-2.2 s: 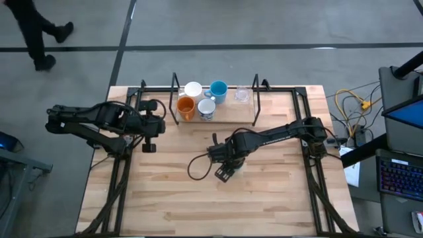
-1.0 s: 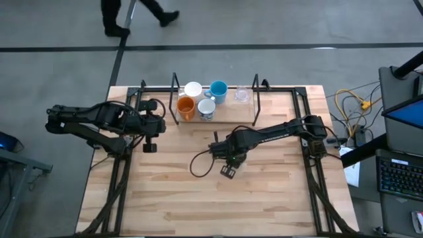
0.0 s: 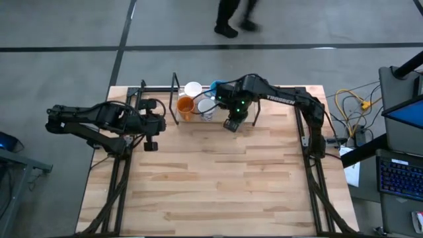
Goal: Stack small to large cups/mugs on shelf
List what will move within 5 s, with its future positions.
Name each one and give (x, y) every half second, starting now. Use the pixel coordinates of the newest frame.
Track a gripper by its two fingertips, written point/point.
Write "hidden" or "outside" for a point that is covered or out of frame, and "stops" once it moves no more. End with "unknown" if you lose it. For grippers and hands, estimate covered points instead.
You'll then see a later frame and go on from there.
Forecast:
dark green cup: (241, 114) (238, 112) (236, 111) stops
robot's left gripper: (166, 124)/(166, 124) (166, 125)/(166, 125) (166, 126)/(166, 126) (168, 126)/(168, 126) (168, 126)/(168, 126) (168, 126)/(168, 126) (168, 126)/(168, 126) (165, 114)/(165, 114) (134, 99)/(134, 99) (129, 112)/(129, 112) (142, 128)/(142, 128)
robot's right gripper: (234, 123)/(234, 123) (234, 121)/(234, 120) (232, 118)/(232, 118) (232, 115)/(232, 115) (232, 114)/(232, 114) (232, 114)/(232, 114) (230, 115)/(232, 111) (221, 98)/(224, 93) (242, 72)/(245, 67) (248, 92)/(250, 87) (258, 111)/(259, 109)

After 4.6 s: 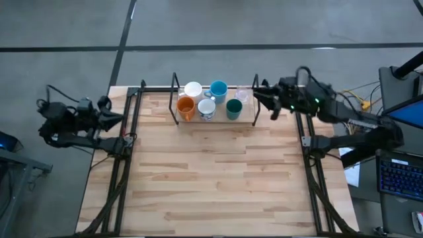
robot's left gripper: (132, 117)/(132, 117) (144, 129)/(144, 129) (148, 132)/(148, 132) (164, 142)/(164, 142) (165, 158)/(165, 158) (161, 157)/(161, 157) (157, 154)/(157, 154) (145, 146)/(145, 146) (132, 143)/(132, 143) (128, 164)/(128, 164) (141, 171)/(141, 171)
robot's right gripper: (251, 93)/(253, 89) (258, 114)/(259, 112) (254, 133)/(254, 130) (258, 146)/(257, 142) (259, 149)/(258, 145) (270, 144)/(269, 139) (281, 145)/(279, 140) (293, 144)/(290, 140) stops

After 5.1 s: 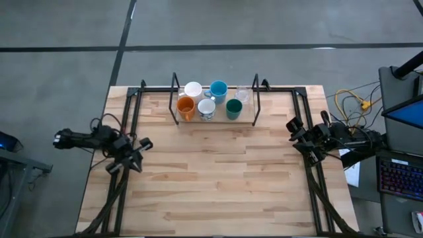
robot's left gripper: (144, 173)/(144, 173) (146, 167)/(146, 167) (162, 154)/(162, 154) (168, 143)/(168, 143) (168, 143)/(168, 143) (168, 148)/(168, 148) stops
robot's right gripper: (290, 145)/(288, 140) (290, 145)/(288, 140) (290, 145)/(288, 140) (290, 145)/(288, 140) (290, 145)/(288, 140) (290, 145)/(288, 140) (280, 125)/(280, 121) (270, 133)/(270, 129) (270, 133)/(270, 130) (270, 133)/(270, 130) (267, 136)/(267, 133)

